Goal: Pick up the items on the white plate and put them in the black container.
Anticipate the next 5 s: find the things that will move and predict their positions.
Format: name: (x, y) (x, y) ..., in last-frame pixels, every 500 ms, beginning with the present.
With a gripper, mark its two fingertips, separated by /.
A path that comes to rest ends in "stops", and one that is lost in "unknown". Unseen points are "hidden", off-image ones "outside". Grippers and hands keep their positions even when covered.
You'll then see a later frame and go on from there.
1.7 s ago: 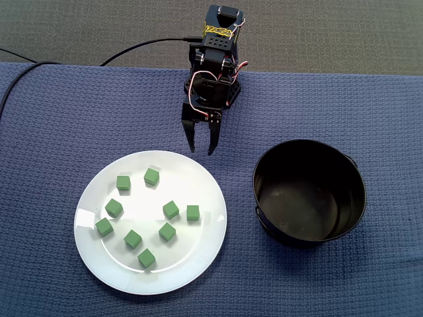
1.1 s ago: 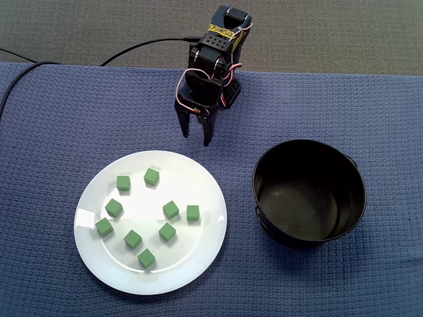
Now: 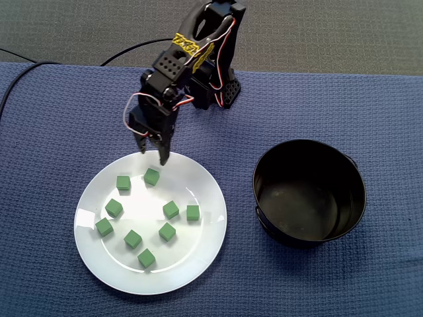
green cube: (151, 176) (151, 176) (151, 176) (151, 176) (148, 176) (170, 170) (277, 152) (302, 188) (316, 192) stops
gripper: (144, 155)/(152, 162) (133, 165)/(144, 173) (134, 171)/(147, 180) (138, 175)/(149, 182) (142, 176)/(144, 177) (141, 178)/(143, 180) (279, 155)/(282, 155) (291, 188)/(293, 189) (287, 179)/(307, 187) (177, 166)/(175, 182) (187, 182)/(181, 202)

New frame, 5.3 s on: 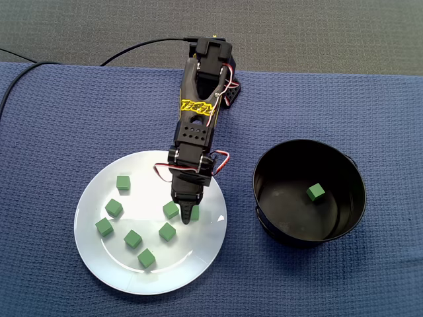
green cube: (193, 213) (193, 213) (217, 203) (256, 188) (296, 172) (303, 181) (291, 198) (289, 201) stops
gripper: (190, 190)/(185, 210) (194, 196)/(191, 210) (193, 197)/(193, 199) (181, 184)/(180, 186) (273, 152)/(275, 152) (298, 179)/(300, 179) (290, 188)/(300, 192) (273, 157)/(290, 163) (167, 155)/(175, 169) (159, 189)/(165, 205) (162, 202)/(169, 216)

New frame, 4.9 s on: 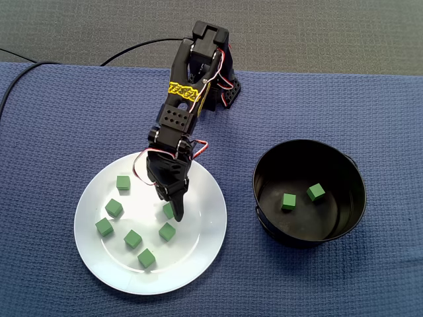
green cube: (171, 210) (164, 201) (157, 192) (245, 146) (298, 174) (309, 209) (311, 215) stops
gripper: (161, 199)/(169, 214) (167, 206)/(173, 218) (166, 204)/(167, 206) (227, 143)/(228, 142) (308, 180)/(311, 181) (293, 183)/(314, 191) (224, 155)/(235, 165) (134, 140)/(120, 158) (132, 158)/(121, 177) (130, 170)/(122, 189) (134, 170)/(130, 188)

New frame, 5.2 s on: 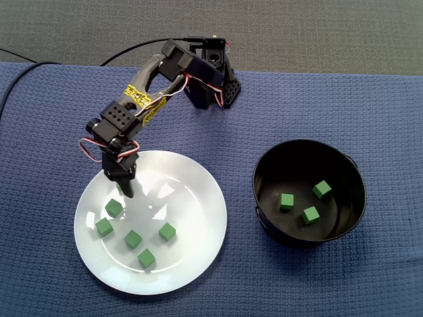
green cube: (123, 183) (123, 183) (121, 174) (117, 160) (235, 161) (299, 176) (306, 198) (307, 202) stops
gripper: (133, 167)/(131, 185) (127, 165)/(126, 182) (125, 171)/(125, 175) (109, 163)/(108, 165) (230, 139)/(232, 138) (288, 190)/(290, 191) (285, 183)/(311, 190) (172, 181)/(192, 197) (153, 216)/(166, 238) (158, 223)/(172, 244) (159, 226)/(168, 240)

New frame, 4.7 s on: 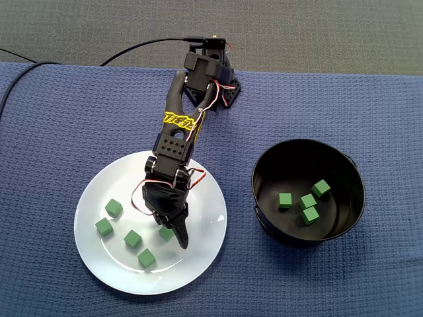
green cube: (167, 232) (166, 232) (218, 198) (269, 165) (291, 160) (293, 176) stops
gripper: (159, 225)/(172, 245) (158, 229)/(162, 234) (154, 226)/(155, 228) (212, 160)/(213, 159) (294, 169)/(296, 170) (276, 180)/(291, 188) (185, 155)/(186, 168) (151, 194)/(135, 213) (156, 231)/(141, 250) (152, 240)/(139, 256) (151, 243)/(143, 252)

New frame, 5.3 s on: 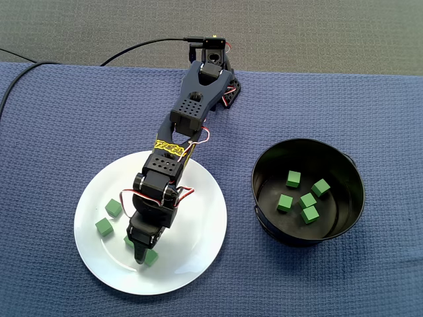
green cube: (149, 258) (154, 254) (169, 197) (284, 153) (293, 176) (297, 195) stops
gripper: (151, 246)/(147, 251) (152, 244)/(151, 246) (157, 201)/(156, 202) (296, 133)/(298, 133) (285, 184)/(287, 184) (275, 184)/(297, 191) (147, 167)/(134, 178) (149, 208)/(131, 227) (148, 218)/(133, 237) (148, 224)/(134, 241) (144, 221)/(139, 226)

